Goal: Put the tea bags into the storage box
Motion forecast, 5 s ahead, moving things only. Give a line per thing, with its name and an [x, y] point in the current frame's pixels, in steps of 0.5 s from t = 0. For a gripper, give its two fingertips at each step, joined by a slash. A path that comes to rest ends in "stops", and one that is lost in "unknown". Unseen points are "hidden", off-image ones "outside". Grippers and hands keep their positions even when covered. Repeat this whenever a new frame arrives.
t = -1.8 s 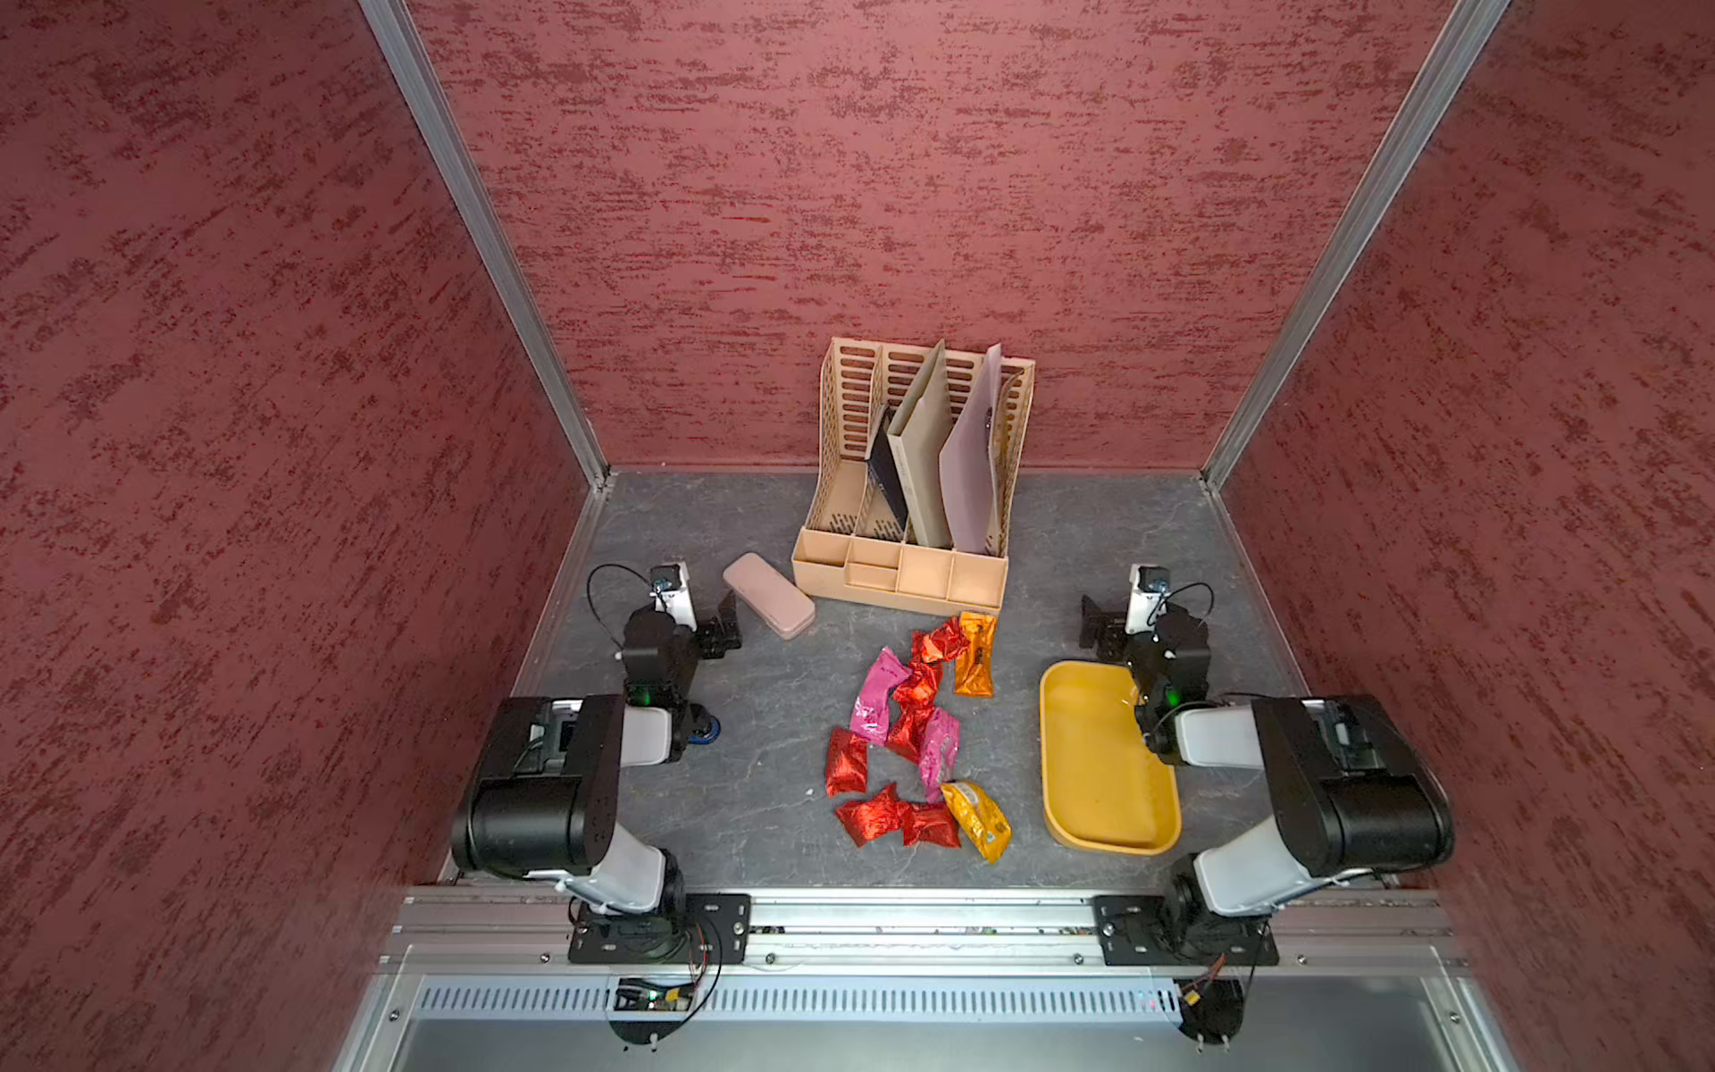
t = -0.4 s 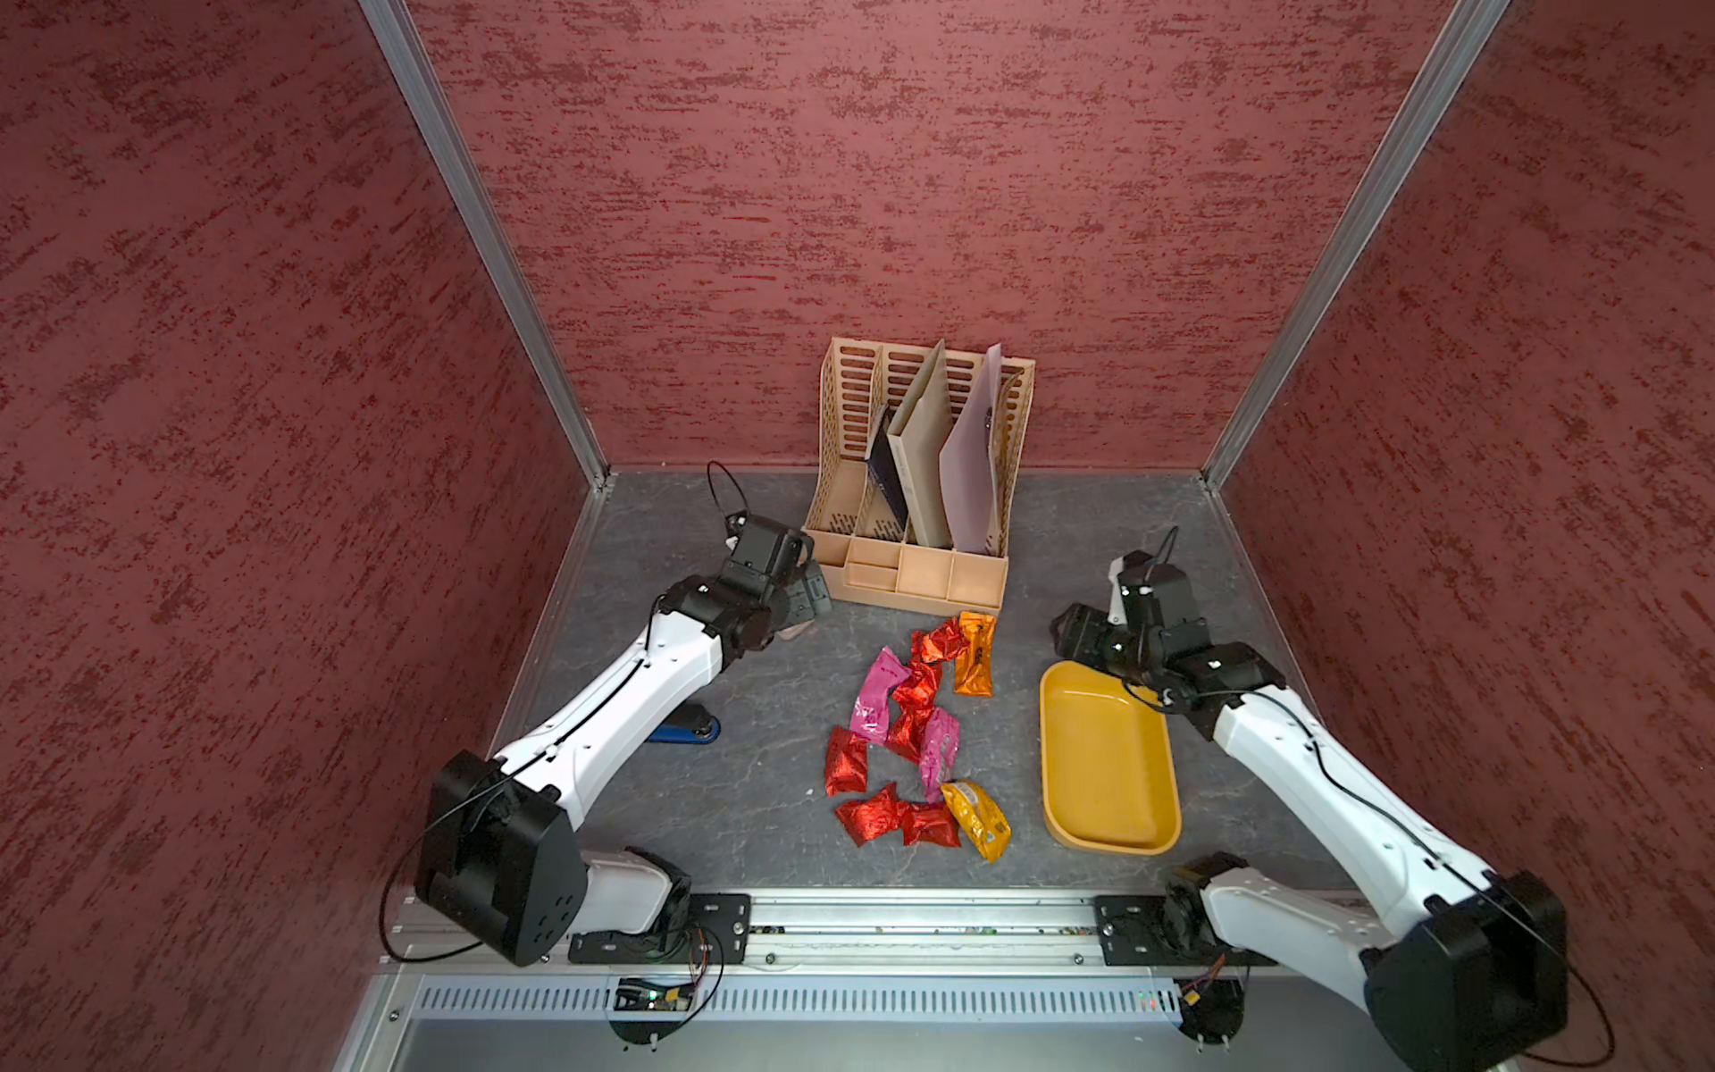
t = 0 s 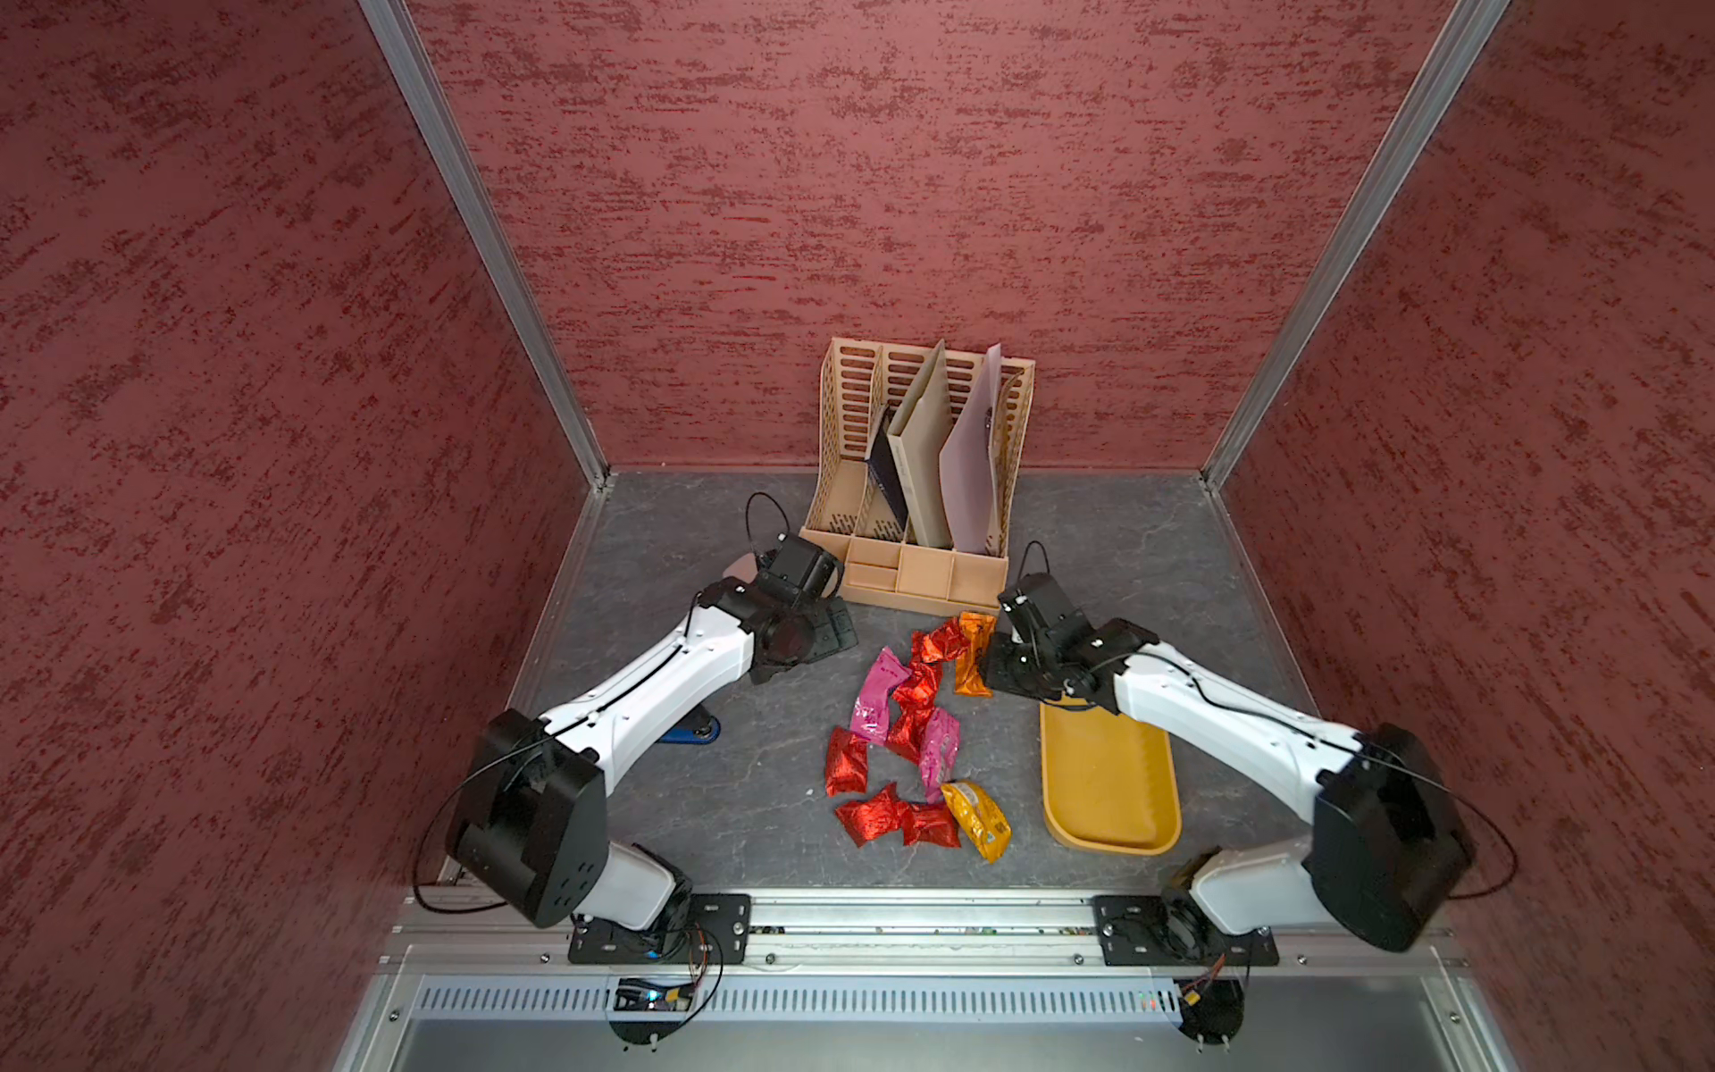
yellow storage tray: [1107, 758] [1107, 758] [1107, 758] [1107, 758] [1107, 758] [1107, 758] [1107, 758] [1080, 724] stops
orange tea bag: [975, 654] [975, 654] [975, 654] [978, 653] [981, 651] [1032, 649] [1090, 761] [1040, 708] stops
robot's left gripper: [779, 658]/[843, 633] [773, 673]/[841, 655] [781, 663]/[848, 644] [786, 671]/[853, 649] [782, 669]/[850, 648] [817, 647]/[884, 636] [851, 622]/[916, 615] [830, 634]/[897, 625] [795, 655]/[858, 633] [780, 660]/[844, 638] [762, 661]/[827, 642]
robot's right gripper: [980, 666]/[1001, 672] [970, 647]/[987, 651] [972, 641]/[988, 644] [975, 640]/[990, 642] [976, 641]/[976, 641] [1033, 632]/[1034, 632] [1083, 742]/[1084, 742] [1032, 693]/[1037, 694] [1004, 669]/[1037, 675] [920, 732]/[969, 738] [918, 731]/[942, 734]

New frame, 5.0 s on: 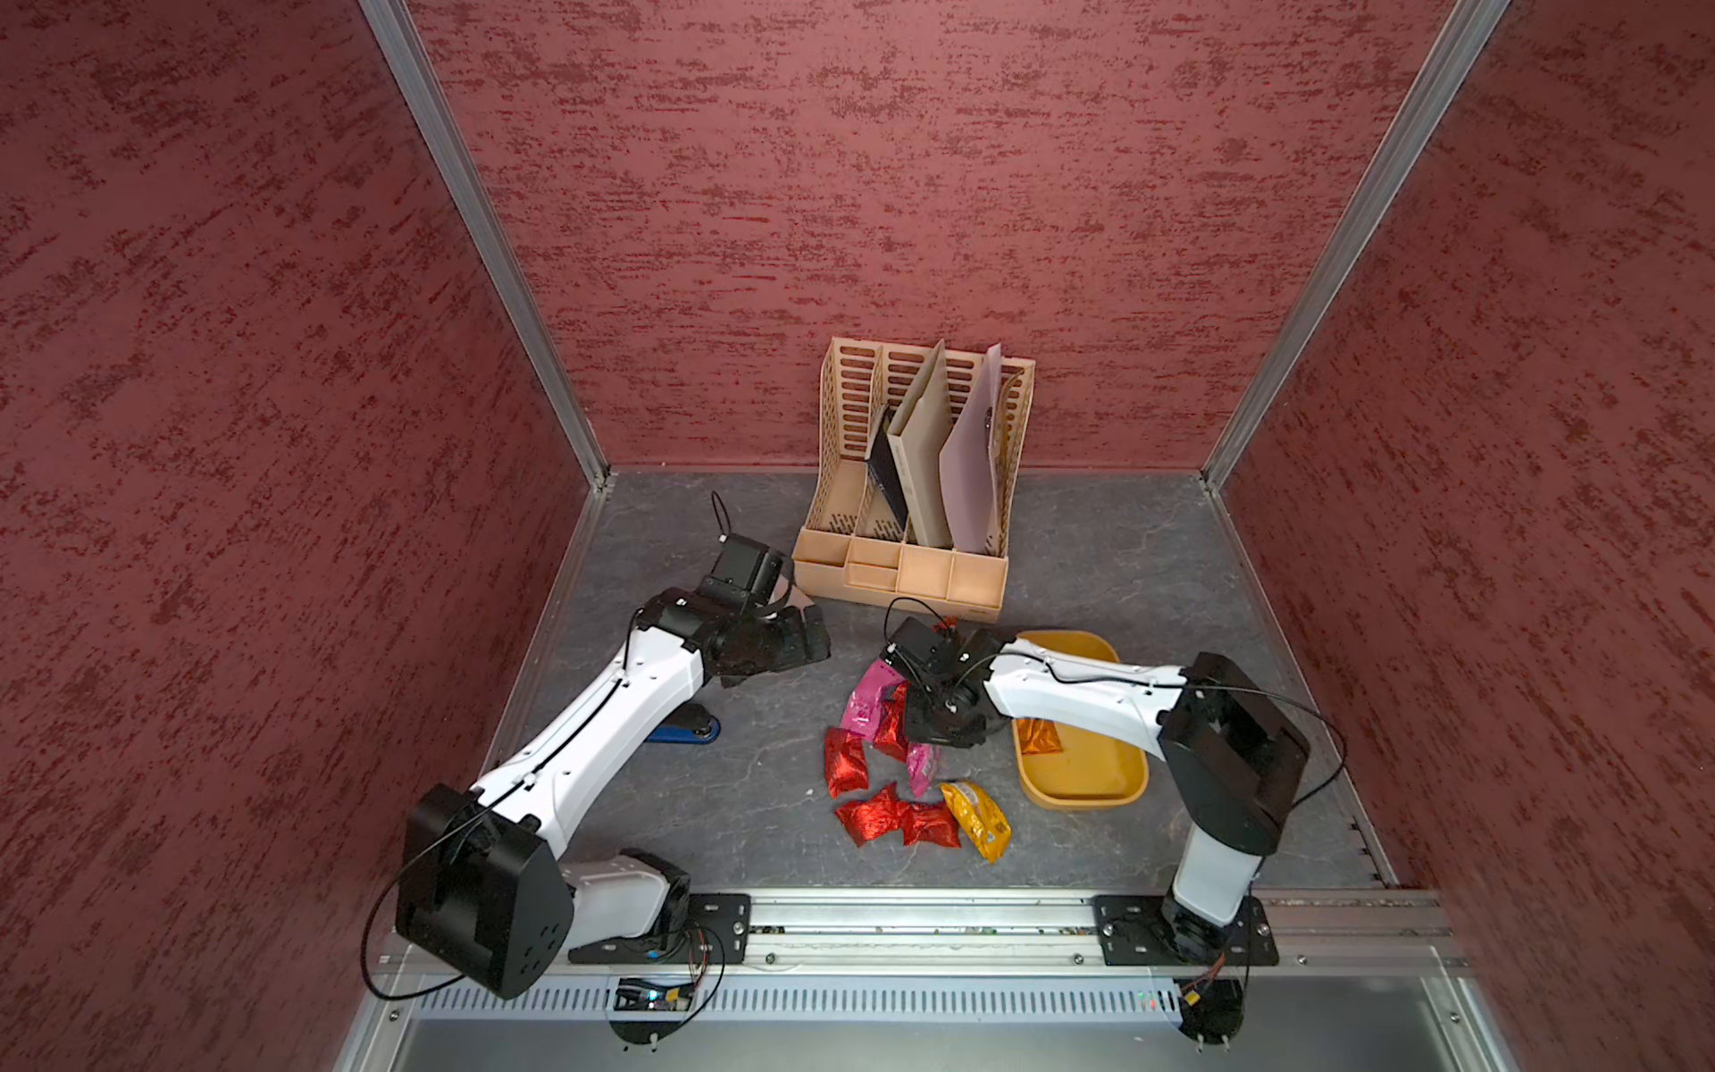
pink tea bag: [925, 750] [985, 688] [1027, 658] [1044, 674] [1060, 690] stops
red tea bag: [906, 691] [911, 690] [914, 689] [914, 689] [914, 689] [918, 683] [935, 670] [967, 650] [1000, 630] [1017, 641] [1025, 672]
robot's left gripper: [762, 661]/[827, 642] [777, 656]/[840, 636] [838, 648]/[903, 637] [830, 656]/[896, 643] [786, 665]/[850, 642] [756, 685]/[818, 656] [756, 688]/[818, 659] [757, 689]/[818, 658] [822, 644]/[886, 625] [855, 635]/[919, 621] [843, 645]/[909, 632]
robot's right gripper: [918, 731]/[942, 734] [928, 678]/[939, 678] [1045, 642]/[1056, 642] [1036, 666]/[1068, 664] [978, 632]/[1011, 640] [907, 679]/[942, 688] [902, 679]/[939, 688] [912, 675]/[930, 678] [957, 620]/[972, 621] [1040, 670]/[1055, 670] [1017, 684]/[1056, 686]

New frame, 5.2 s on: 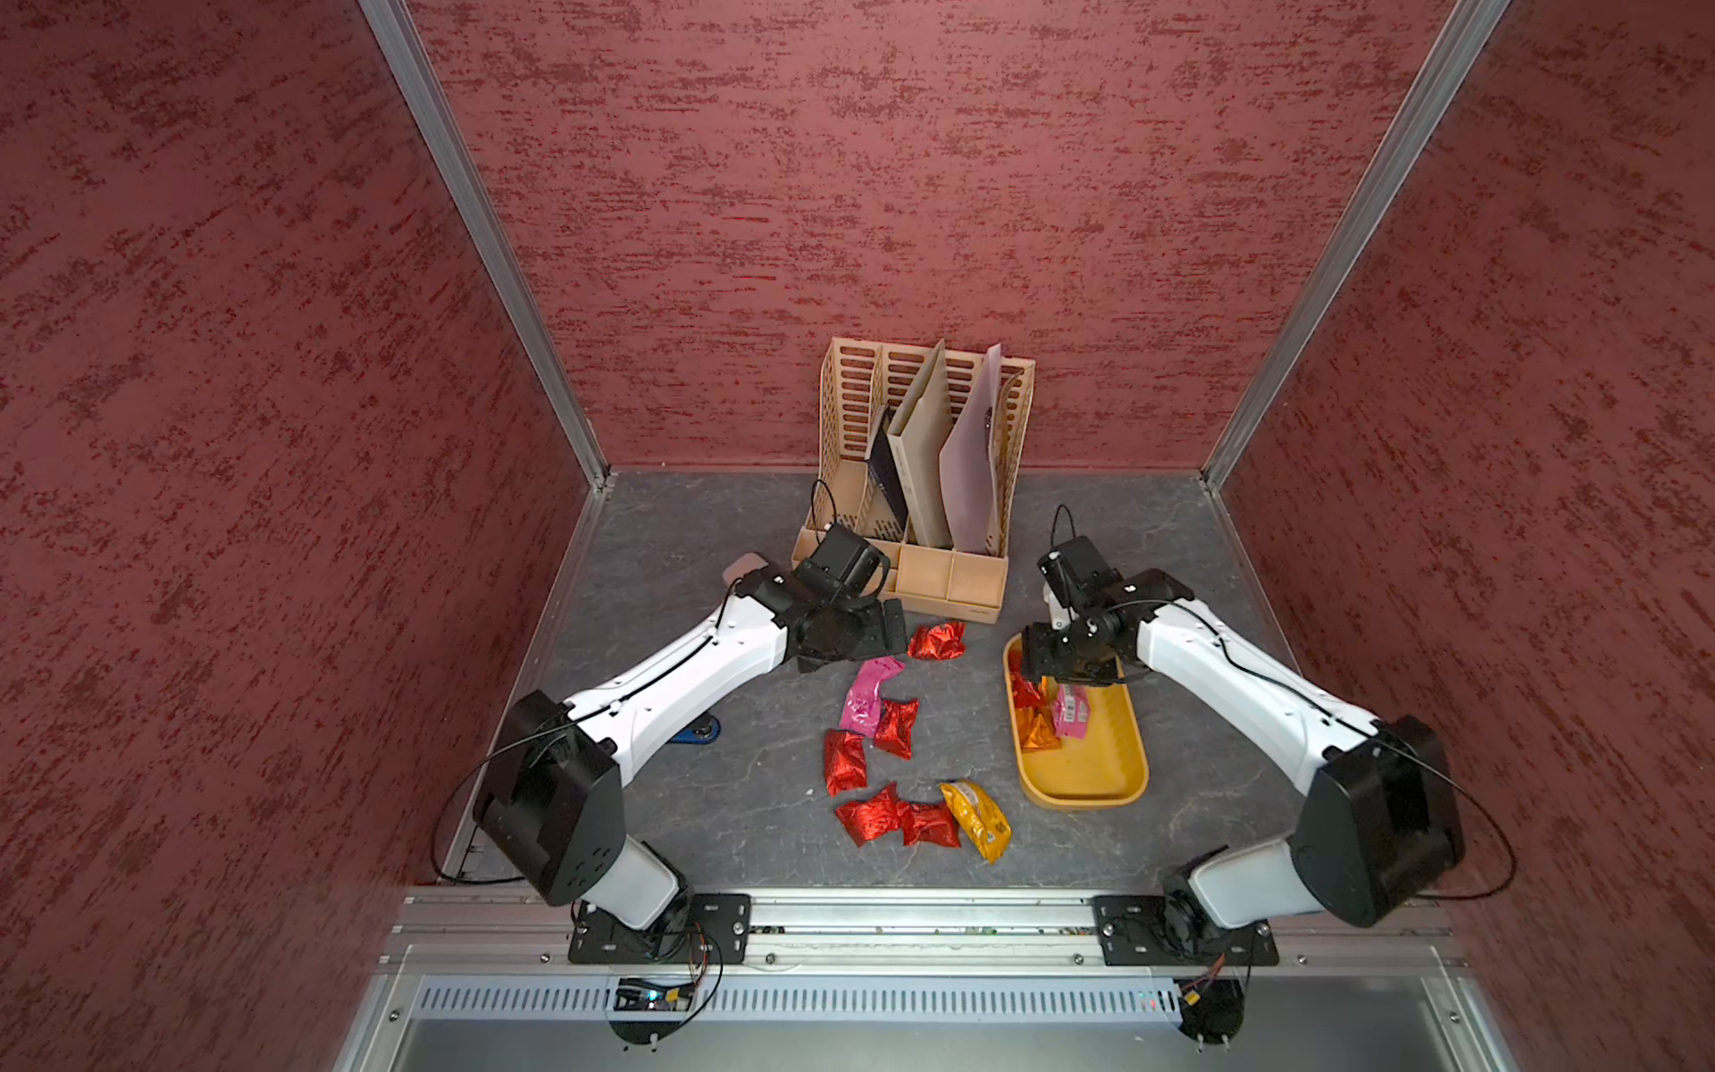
red tea bag: [938, 641] [938, 641] [936, 640] [932, 639] [944, 612] [1020, 634] [1080, 675] [1087, 683] [1088, 683] hidden [1088, 683]
robot's left gripper: [836, 650]/[901, 637] [773, 663]/[836, 638] [755, 672]/[818, 645] [767, 683]/[830, 652] [761, 693]/[828, 667] [791, 701]/[856, 687] [789, 725]/[855, 706] [813, 691]/[878, 664] [797, 682]/[864, 665] [759, 731]/[824, 712] [722, 774]/[785, 735]
robot's right gripper: [1023, 669]/[1066, 673] [936, 620]/[968, 630] [922, 625]/[964, 637] [926, 633]/[957, 639] [931, 604]/[945, 608] [1037, 634]/[1050, 641] [1092, 664]/[1103, 672] [1065, 665]/[1112, 691] [1050, 690]/[1092, 712] [898, 685]/[931, 695] [870, 676]/[891, 683]

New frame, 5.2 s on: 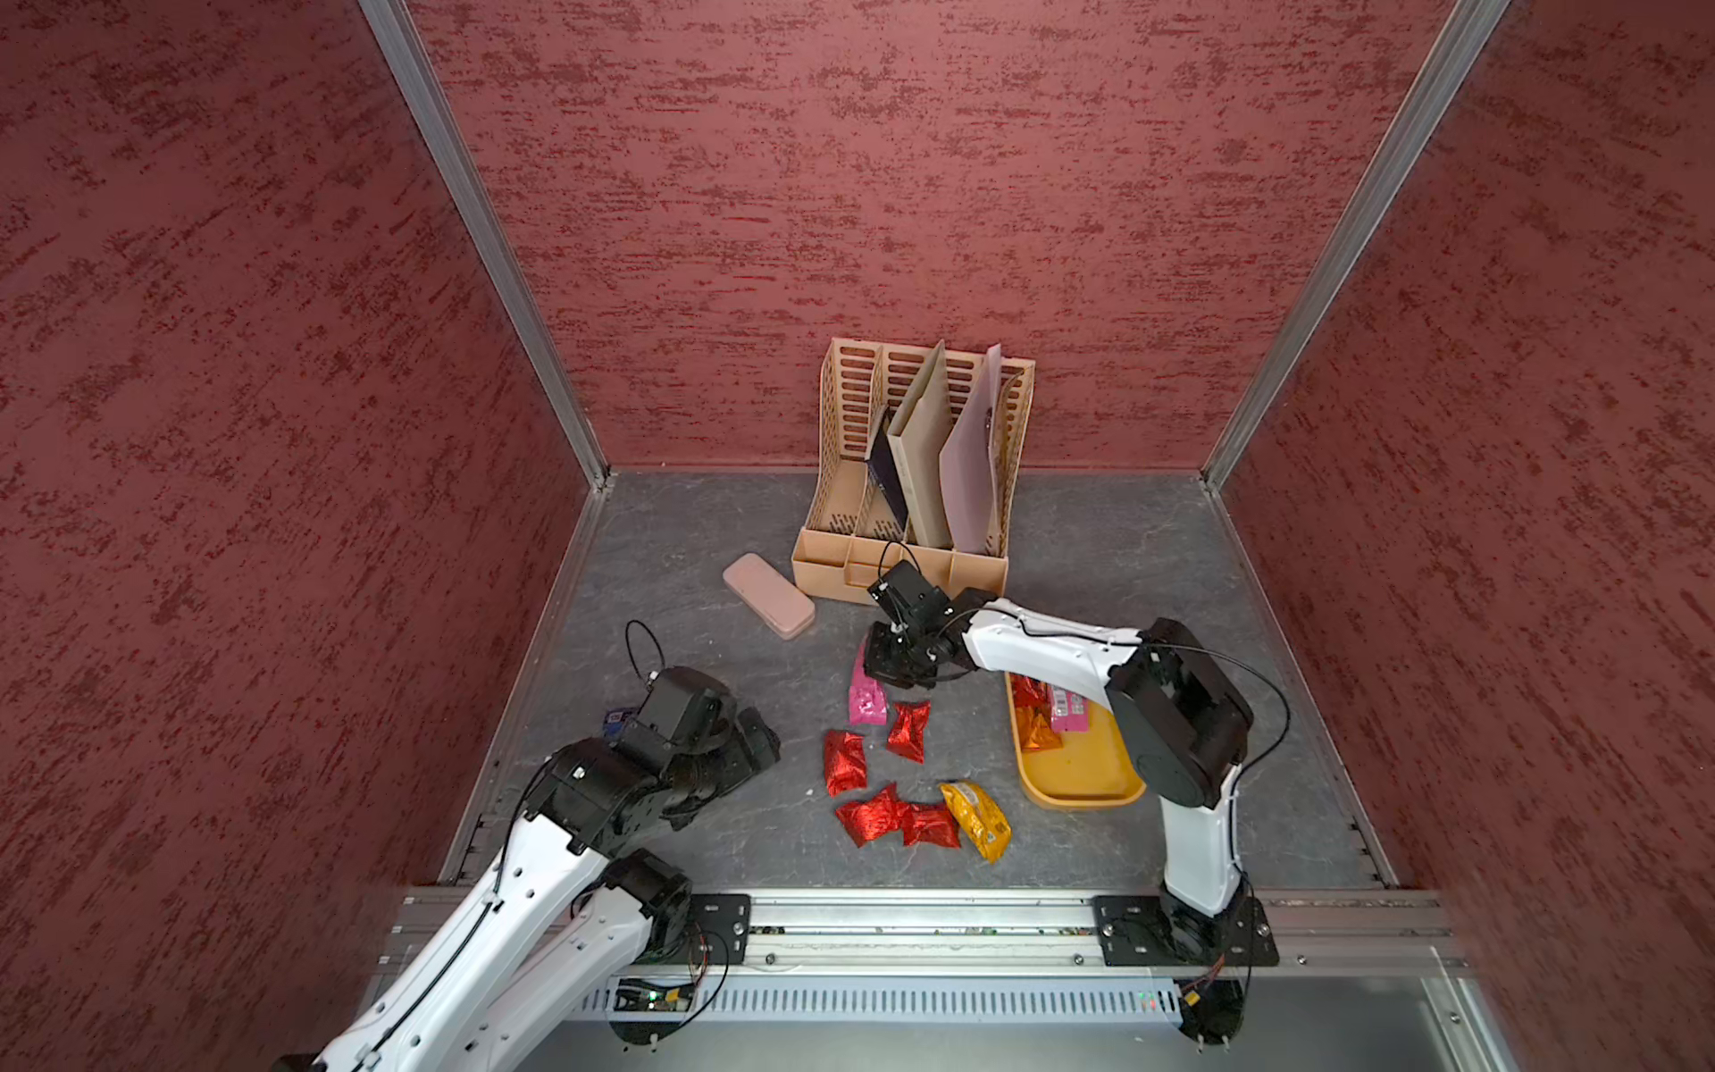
pink tea bag: [868, 686] [921, 652] [1019, 681] [1054, 727] [1048, 744] stops
red tea bag: [911, 729] [911, 729] [911, 729] [911, 729] [911, 729] [911, 730] [909, 734] [906, 733] [956, 703] [1047, 705] [1082, 730]
robot's left gripper: [714, 785]/[777, 742] [739, 764]/[803, 728] [799, 708]/[862, 686] [827, 695]/[891, 678] [824, 693]/[887, 675] [795, 716]/[860, 698] [765, 750]/[832, 731] [748, 762]/[815, 739] [778, 745]/[844, 723] [844, 701]/[908, 687] [851, 700]/[916, 686]
robot's right gripper: [870, 670]/[876, 672] [923, 632]/[924, 632] [1034, 687]/[1035, 688] [1056, 717]/[1058, 717] [1036, 708]/[1067, 708] [962, 692]/[999, 701] [887, 725]/[939, 740] [893, 724]/[908, 728] [927, 692]/[938, 694] [1064, 693]/[1075, 695] [1062, 709]/[1076, 709]

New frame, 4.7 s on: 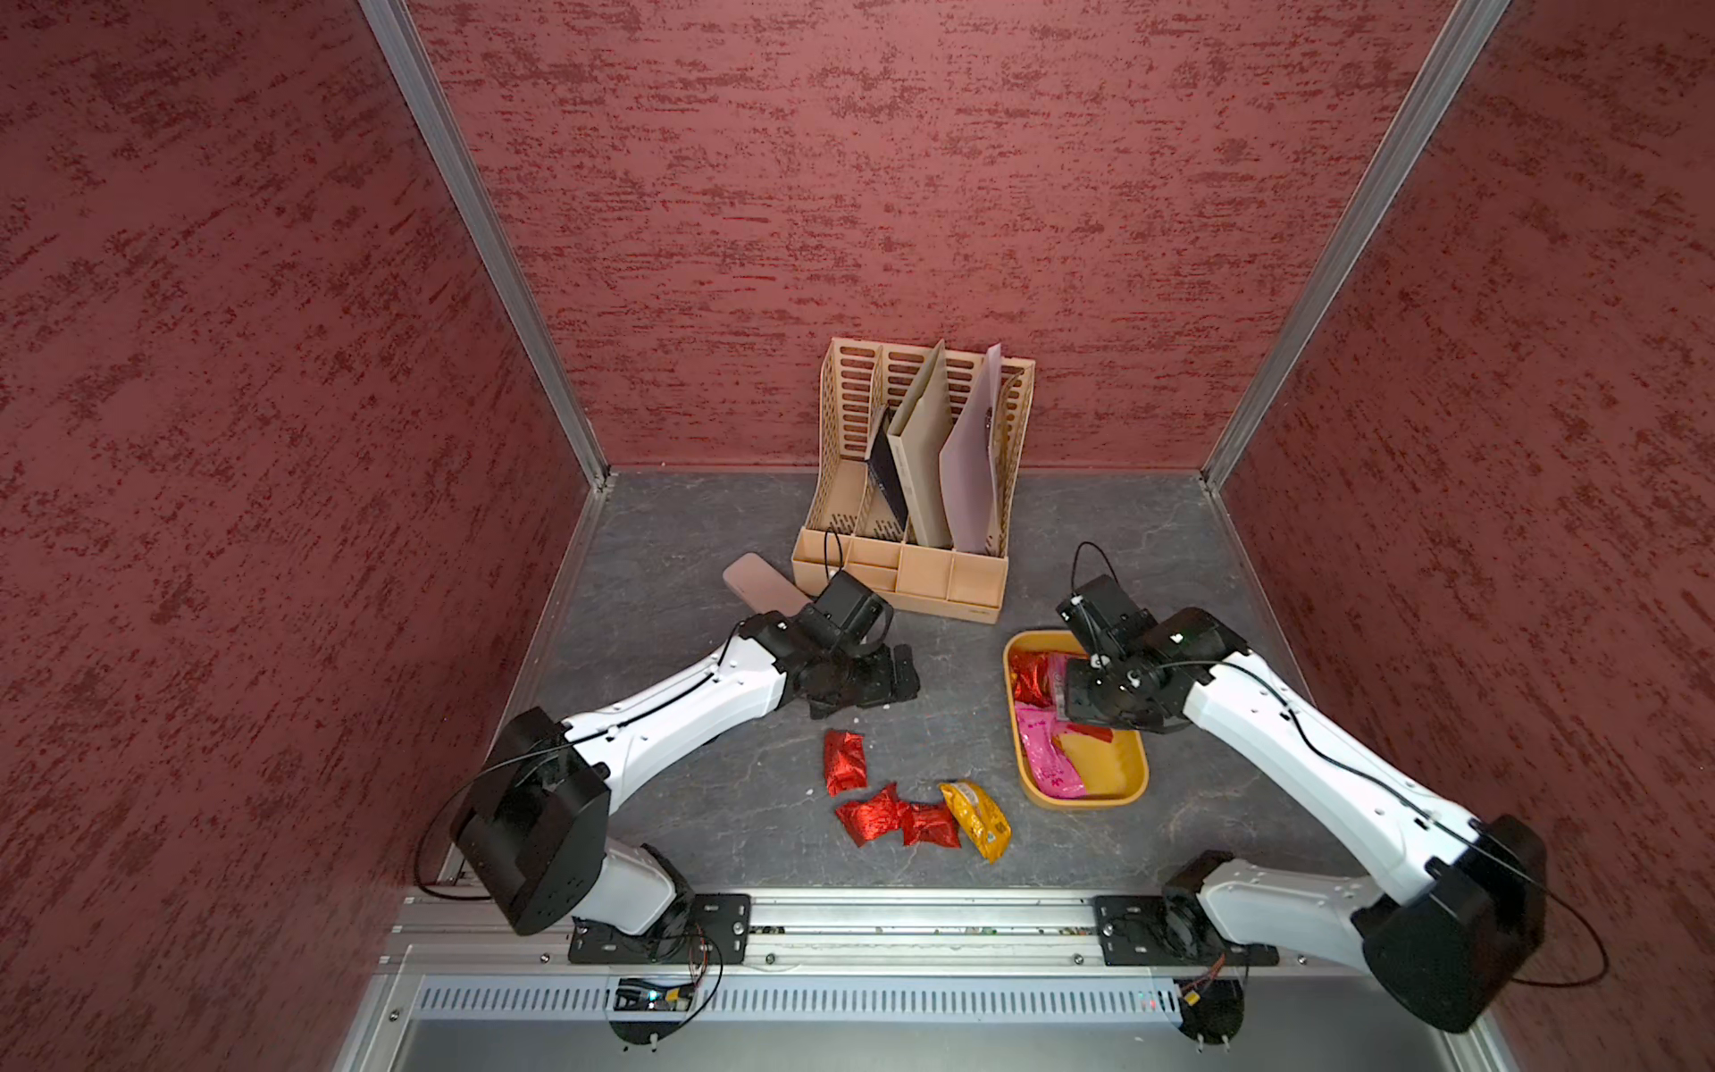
red tea bag: [847, 761] [847, 761] [847, 761] [847, 761] hidden hidden hidden [1077, 724] [1077, 729] hidden [1077, 724]
robot's left gripper: [854, 699]/[918, 686] [839, 705]/[904, 690] [793, 734]/[857, 714] [745, 779]/[806, 746] [740, 786]/[800, 750] [743, 784]/[804, 750] [797, 748]/[860, 727] [857, 728]/[923, 716] [849, 724]/[915, 710] [822, 748]/[888, 733] [789, 772]/[855, 756]
robot's right gripper: [1084, 707]/[1093, 708] [1047, 708]/[1086, 710] [984, 725]/[1027, 727] [824, 765]/[882, 761] [827, 766]/[865, 764] [848, 736]/[870, 736] [1001, 676]/[1016, 678] [1062, 702]/[1077, 706] [1046, 698]/[1100, 707] [1016, 752]/[1043, 752] [947, 817]/[976, 808]

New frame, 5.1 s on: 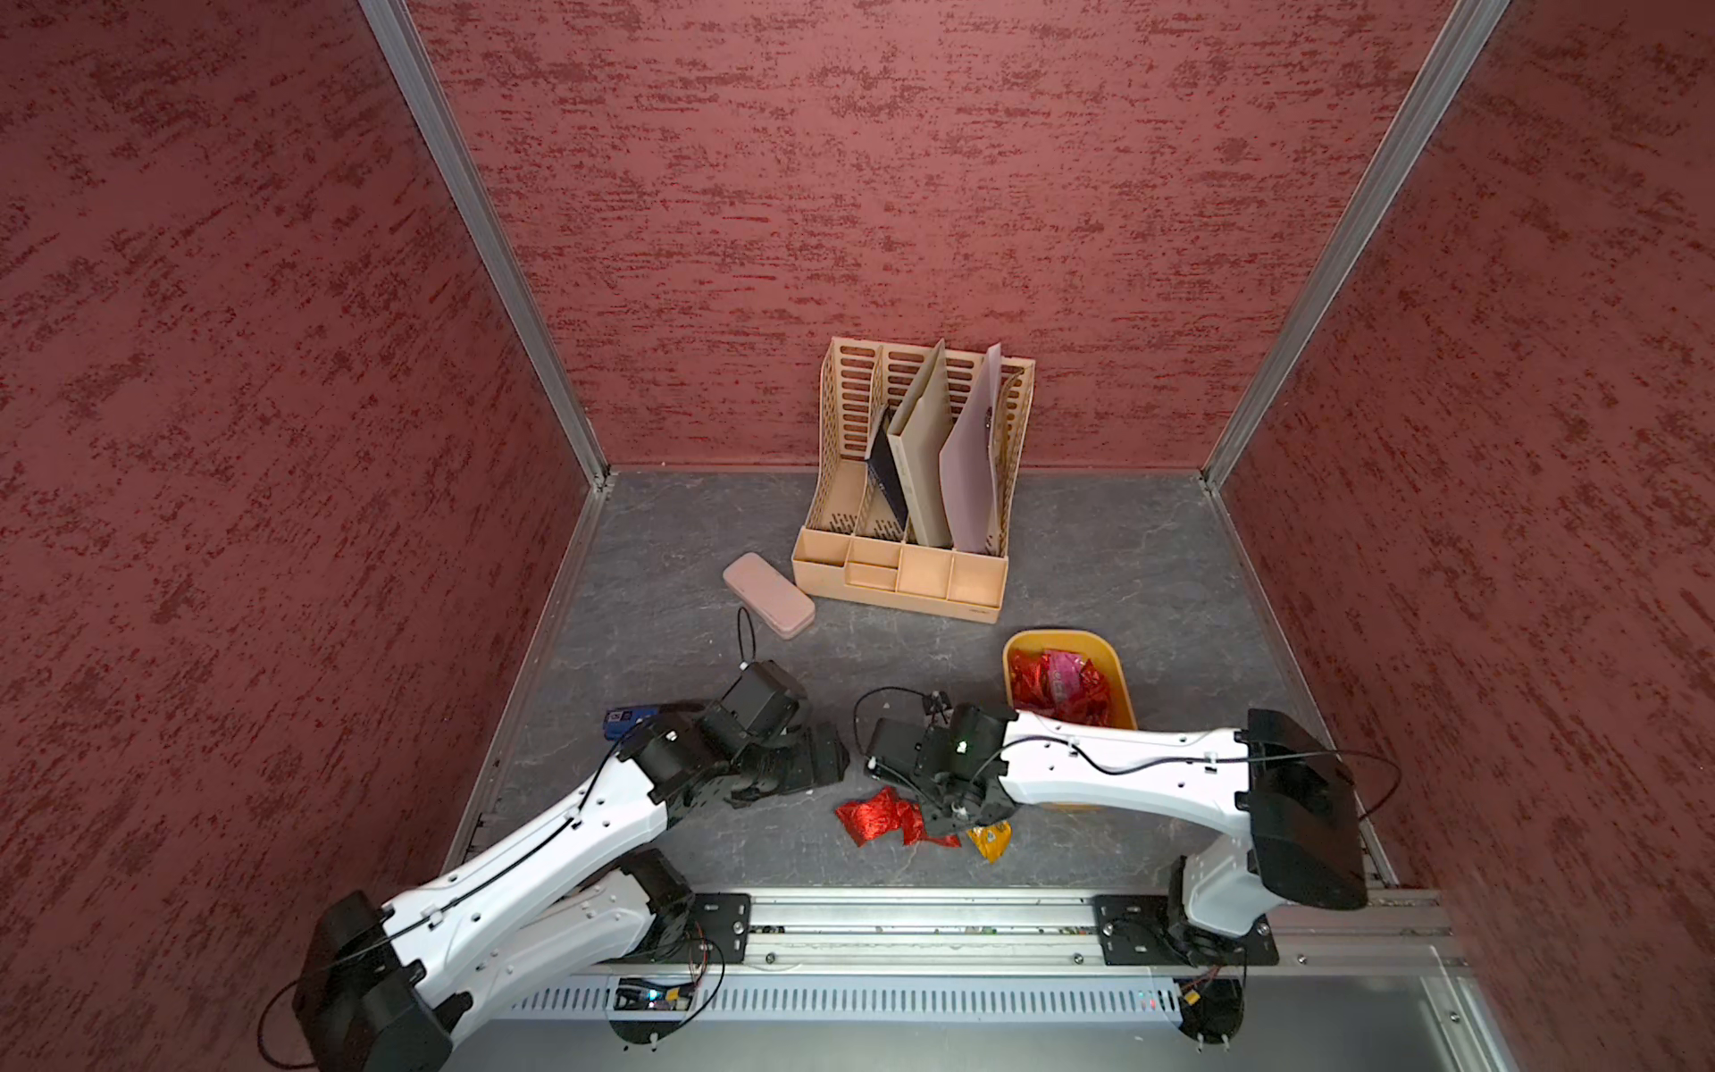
yellow tea bag: [975, 817] [983, 820] [1003, 795] [1035, 749] [1085, 716] [1101, 747] [1109, 756] hidden [1109, 756] stops
red tea bag: [930, 823] [930, 823] [929, 823] [928, 823] [927, 823] [927, 823] [927, 823] [927, 823] [927, 823] hidden [986, 681]
robot's left gripper: [781, 777]/[847, 760] [768, 781]/[833, 757] [768, 774]/[833, 751] [775, 758]/[840, 736] [815, 736]/[878, 712] [820, 733]/[883, 708] [804, 737]/[864, 708] [788, 764]/[848, 736] [773, 764]/[833, 738] [771, 761]/[830, 734] [779, 748]/[839, 721]
robot's right gripper: [945, 810]/[975, 802] [957, 813]/[982, 805] [971, 808]/[972, 807] [953, 734]/[954, 734] [1084, 690]/[1086, 691] [1092, 728]/[1103, 732] [1055, 715]/[1098, 725] [926, 805]/[973, 813] [894, 813]/[921, 824] [929, 813]/[929, 813] [989, 681]/[989, 681]

